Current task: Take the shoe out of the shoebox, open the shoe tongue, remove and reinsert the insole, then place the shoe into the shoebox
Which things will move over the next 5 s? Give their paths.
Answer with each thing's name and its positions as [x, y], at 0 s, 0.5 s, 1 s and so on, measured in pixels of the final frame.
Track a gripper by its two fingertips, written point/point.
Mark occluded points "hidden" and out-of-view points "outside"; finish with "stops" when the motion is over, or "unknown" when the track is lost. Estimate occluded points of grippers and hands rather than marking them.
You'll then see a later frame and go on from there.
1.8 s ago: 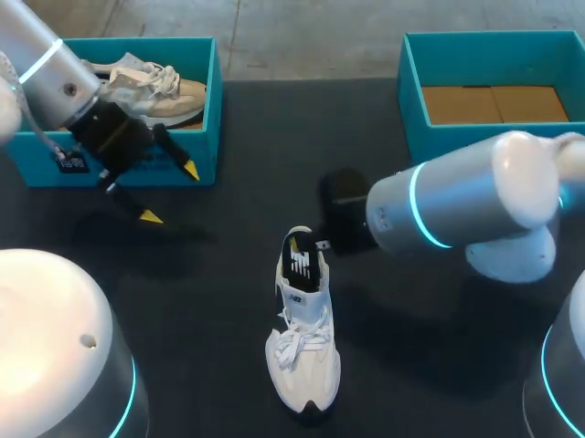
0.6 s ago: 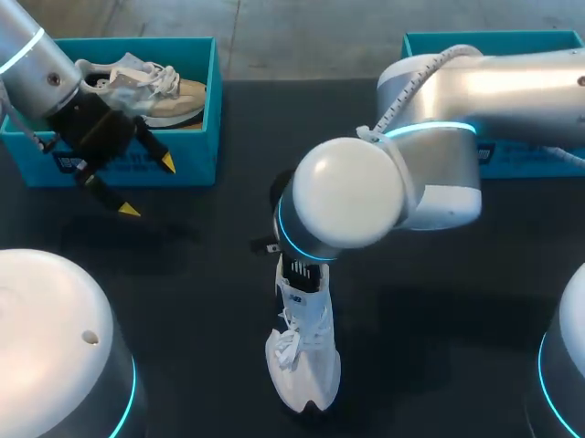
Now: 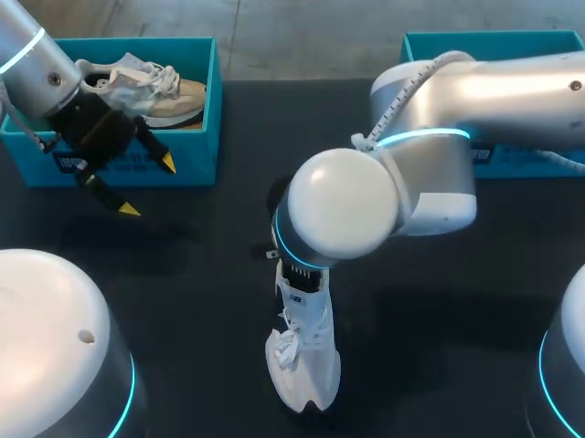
robot's right gripper: [289, 248]/[289, 248] [286, 249]/[286, 249] [292, 246]/[292, 246] [295, 248]/[295, 248] [298, 251]/[298, 251] [300, 255]/[300, 255] [298, 255]/[298, 255] [299, 246]/[299, 246] [300, 244]/[300, 244] [302, 248]/[302, 248] [302, 260]/[302, 260]

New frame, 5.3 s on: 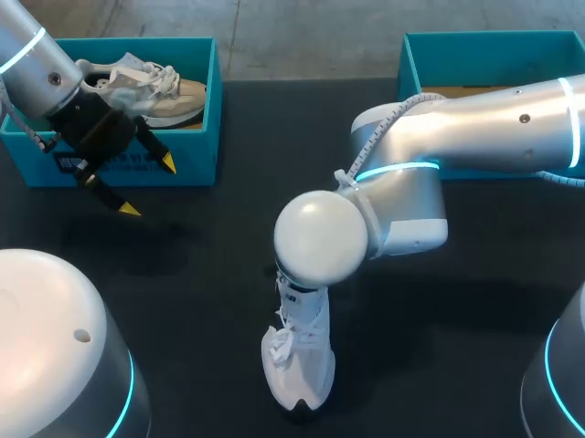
white sneaker: [300, 322] [300, 322] [299, 320] [298, 318] [299, 318] [298, 314] stops
robot's right gripper: [302, 263]/[302, 263] [303, 250]/[303, 250] [302, 245]/[302, 245] [304, 251]/[304, 251] [307, 250]/[307, 250] [304, 245]/[304, 245] [307, 247]/[307, 247] [304, 249]/[304, 249] [299, 247]/[299, 247] [303, 242]/[303, 242] [305, 252]/[305, 252]

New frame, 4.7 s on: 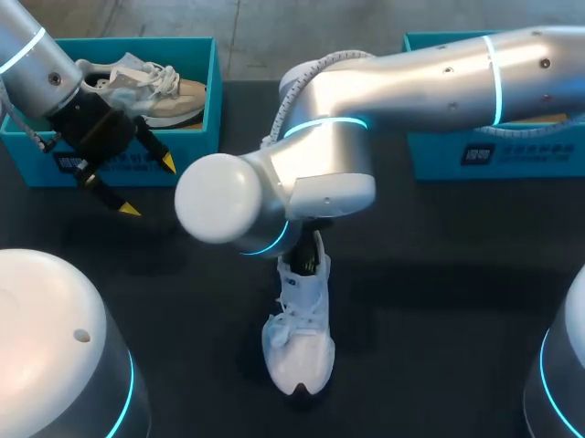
robot's right gripper: [306, 242]/[306, 242] [305, 254]/[305, 254] [297, 254]/[297, 254] [296, 251]/[296, 251] [296, 260]/[296, 260] [294, 257]/[294, 257] [302, 241]/[302, 241] [298, 242]/[298, 242] [299, 242]/[299, 242] [298, 248]/[298, 248] [297, 254]/[297, 254]

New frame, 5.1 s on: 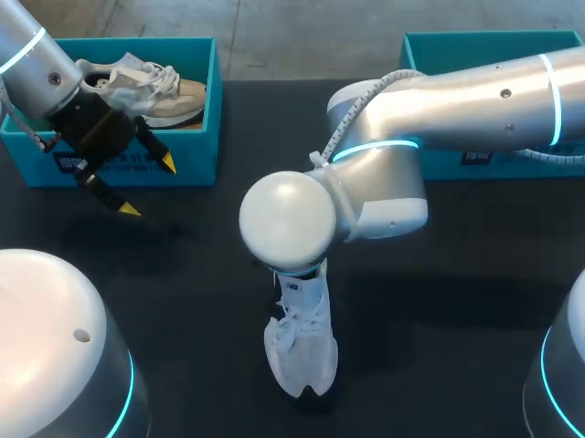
robot's right gripper: [296, 254]/[296, 254] [300, 249]/[300, 249] [300, 263]/[300, 263] [300, 272]/[300, 272] [293, 271]/[298, 270] [285, 275]/[304, 273] [277, 280]/[311, 276] [268, 284]/[318, 278] [269, 289]/[320, 282] stops

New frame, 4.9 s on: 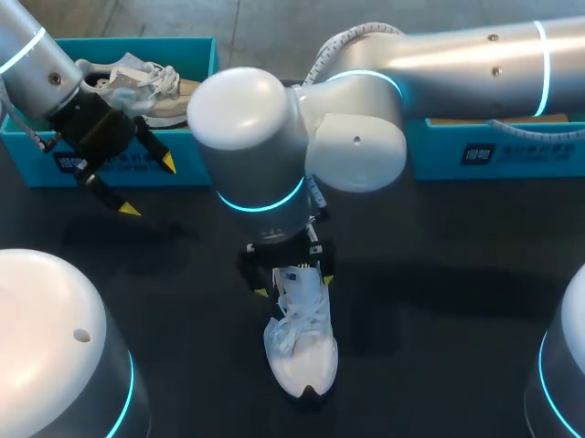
robot's right gripper: [269, 291]/[321, 282] [272, 299]/[324, 287] [273, 305]/[327, 289] [276, 314]/[308, 302] [286, 297]/[306, 290] [294, 284]/[310, 280] [299, 278]/[314, 276] [297, 264]/[316, 262] [294, 255]/[315, 252] [292, 269]/[310, 268] [287, 257]/[308, 250]

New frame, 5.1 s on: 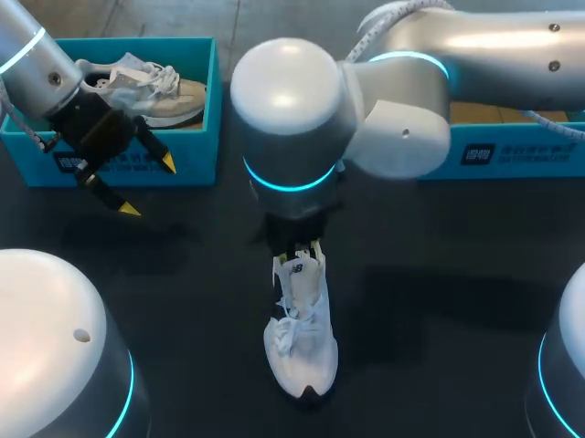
robot's right gripper: [285, 253]/[306, 245] [288, 257]/[320, 220] [300, 261]/[318, 218] [298, 242]/[295, 196] [296, 237]/[290, 192] [299, 238]/[293, 196] [304, 240]/[299, 202] [302, 243]/[297, 208] [297, 244]/[293, 209] [299, 250]/[297, 216] [303, 243]/[303, 222]

